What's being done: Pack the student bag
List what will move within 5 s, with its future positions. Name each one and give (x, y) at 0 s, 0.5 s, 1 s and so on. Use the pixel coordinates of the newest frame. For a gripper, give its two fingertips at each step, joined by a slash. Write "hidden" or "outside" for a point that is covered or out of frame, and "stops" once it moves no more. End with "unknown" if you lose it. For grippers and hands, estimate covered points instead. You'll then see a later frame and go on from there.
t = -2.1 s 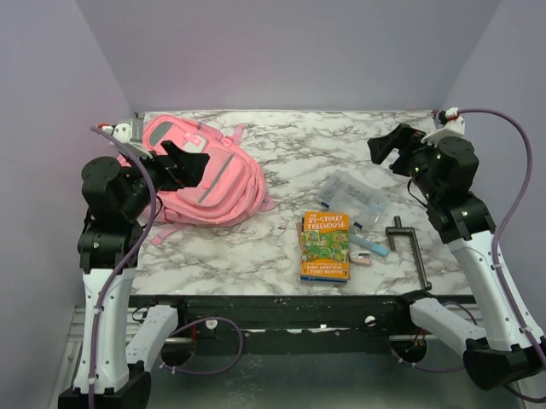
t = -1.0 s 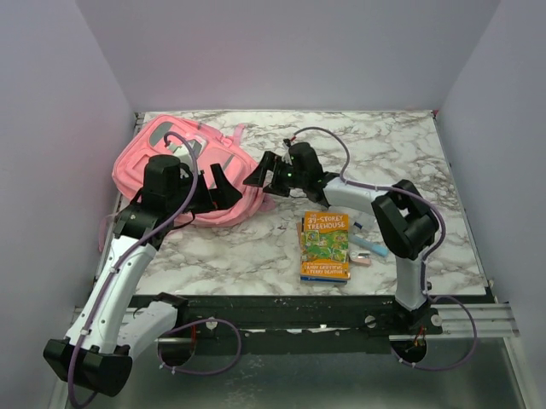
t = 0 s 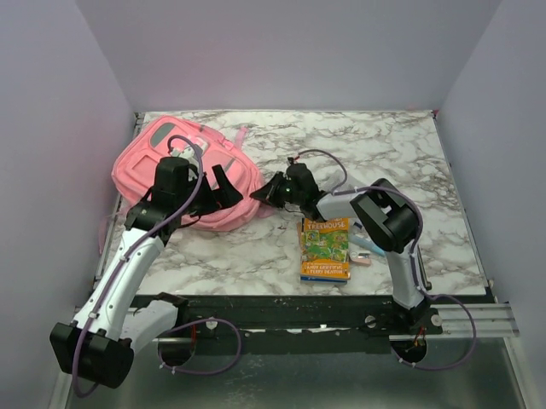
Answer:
pink backpack: (189, 174) (197, 205) (197, 208) (196, 210) (191, 212) (184, 214) (194, 213) (203, 212) (212, 205) stops
robot's left gripper: (217, 203)/(242, 196) (230, 213)/(251, 203) (231, 213)/(254, 207) (240, 216)/(261, 218) (243, 209)/(243, 209) (225, 201)/(225, 201) (232, 202)/(232, 202) (240, 199)/(240, 199) (220, 173)/(247, 178) (234, 194)/(263, 200) (229, 196)/(254, 203)
robot's right gripper: (252, 198)/(252, 198) (262, 231)/(264, 232) (259, 236)/(267, 237) (263, 240)/(266, 240) (265, 239)/(270, 239) (266, 208)/(280, 211) (263, 210)/(272, 222) (266, 207)/(266, 207) (272, 197)/(272, 197) (262, 217)/(262, 217) (262, 219)/(262, 219)

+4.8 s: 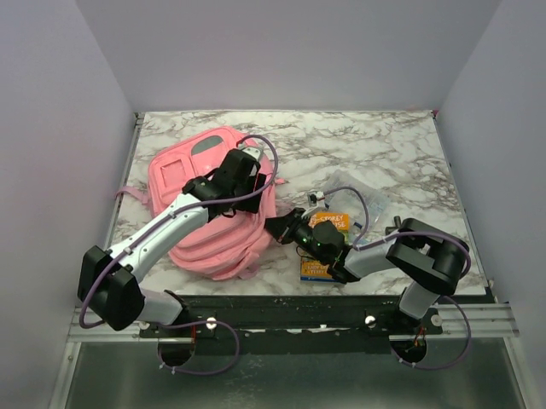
robot's left gripper: (236, 197)/(255, 202) (228, 195)/(250, 201) (240, 198)/(240, 198) (237, 184)/(255, 187) (251, 188)/(262, 190) (247, 192)/(269, 197) (256, 198)/(263, 200) (258, 197)/(258, 197) (254, 203)/(254, 203) stops
robot's right gripper: (263, 219)/(263, 219) (263, 217)/(263, 217) (265, 219)/(265, 219) (267, 220)/(267, 220) (267, 219)/(267, 219) (265, 218)/(265, 218) (265, 219)/(265, 219) (264, 214)/(274, 214) (279, 178)/(293, 170) (272, 208)/(275, 195) (267, 203)/(269, 192)

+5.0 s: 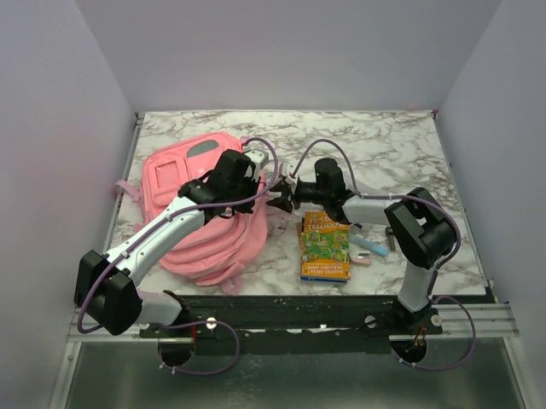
pink backpack: (206, 208) (206, 208) (206, 206) (206, 203) (207, 204) (207, 209) (208, 212) (209, 207) (209, 204) (210, 202) (216, 191)
robot's left gripper: (253, 202)/(253, 202) (254, 202)/(254, 202) (253, 200)/(253, 200) (251, 199)/(251, 199) (249, 205)/(249, 205) (245, 206)/(245, 206) (237, 191)/(255, 193) (245, 214)/(262, 219) (245, 224)/(253, 227) (248, 217)/(248, 217) (257, 192)/(257, 192)
robot's right gripper: (267, 203)/(269, 192) (264, 199)/(265, 189) (269, 190)/(269, 190) (271, 196)/(271, 196) (262, 219)/(262, 219) (250, 231)/(250, 231) (257, 239)/(257, 239) (262, 225)/(262, 225) (262, 225)/(262, 225) (263, 222)/(263, 222) (262, 214)/(262, 214)

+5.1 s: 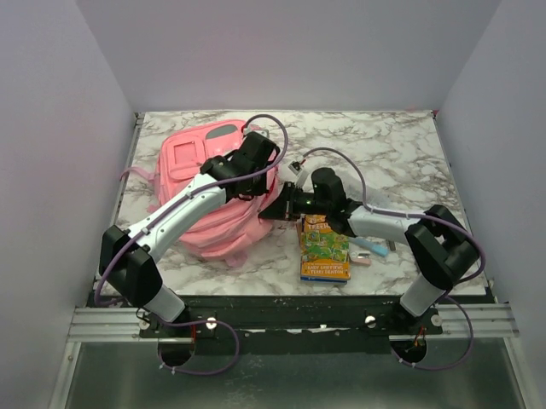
robot's left gripper: (259, 186)/(259, 186) (260, 175)/(260, 175) (246, 166)/(264, 166) (249, 217)/(261, 220) (251, 220)/(269, 226) (255, 223)/(266, 227) (257, 218)/(269, 221) (236, 216)/(264, 221) (239, 230)/(265, 235) (237, 233)/(263, 235) (242, 235)/(258, 232)
robot's right gripper: (260, 217)/(260, 217) (255, 227)/(255, 227) (256, 239)/(256, 239) (256, 239)/(256, 239) (258, 242)/(258, 242) (260, 243)/(260, 243) (271, 237)/(276, 240) (266, 222)/(271, 226) (262, 221)/(267, 227) (258, 220)/(258, 220) (256, 200)/(256, 200)

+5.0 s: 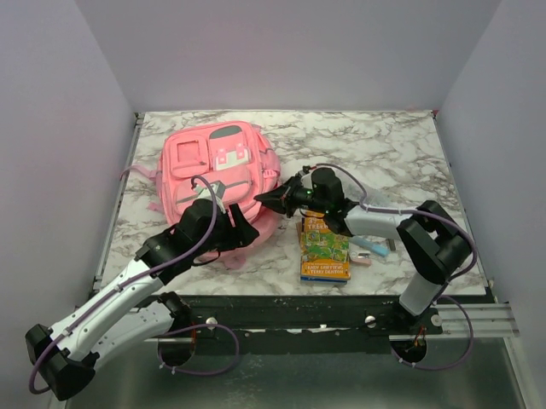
pink backpack: (219, 187) (226, 178) (228, 171) (227, 169) (227, 171) (228, 175) (230, 178) stops
robot's left gripper: (242, 235)/(258, 232) (241, 221)/(255, 217) (236, 210)/(240, 209) (232, 207)/(241, 203) (235, 201)/(246, 196) (225, 200)/(253, 200) (242, 208)/(248, 209) (245, 209)/(245, 209) (249, 210)/(249, 210) stops
robot's right gripper: (256, 199)/(256, 199) (257, 184)/(257, 184) (248, 173)/(248, 173) (249, 170)/(249, 170) (247, 175)/(247, 175) (248, 189)/(248, 189) (252, 196)/(253, 197) (267, 205)/(273, 200) (261, 224)/(265, 217) (252, 230)/(252, 224) (249, 233)/(250, 228)

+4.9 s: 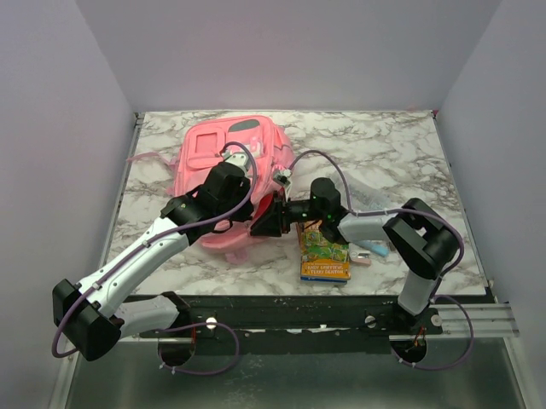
robot's left gripper: (253, 208)/(253, 208) (253, 208)/(253, 208) (253, 206)/(253, 206) (231, 215)/(231, 215) (270, 200)/(270, 200) (253, 185)/(279, 188) (230, 233)/(254, 229) (245, 222)/(266, 217) (235, 222)/(258, 219) (240, 245)/(257, 242) (263, 248)/(276, 247)
robot's right gripper: (251, 233)/(251, 229) (242, 230)/(246, 224) (247, 221)/(247, 221) (224, 239)/(224, 239) (264, 229)/(264, 229) (283, 226)/(283, 226) (275, 246)/(276, 246) (262, 261)/(265, 261) (260, 243)/(278, 243) (278, 219)/(296, 229) (279, 214)/(289, 222)

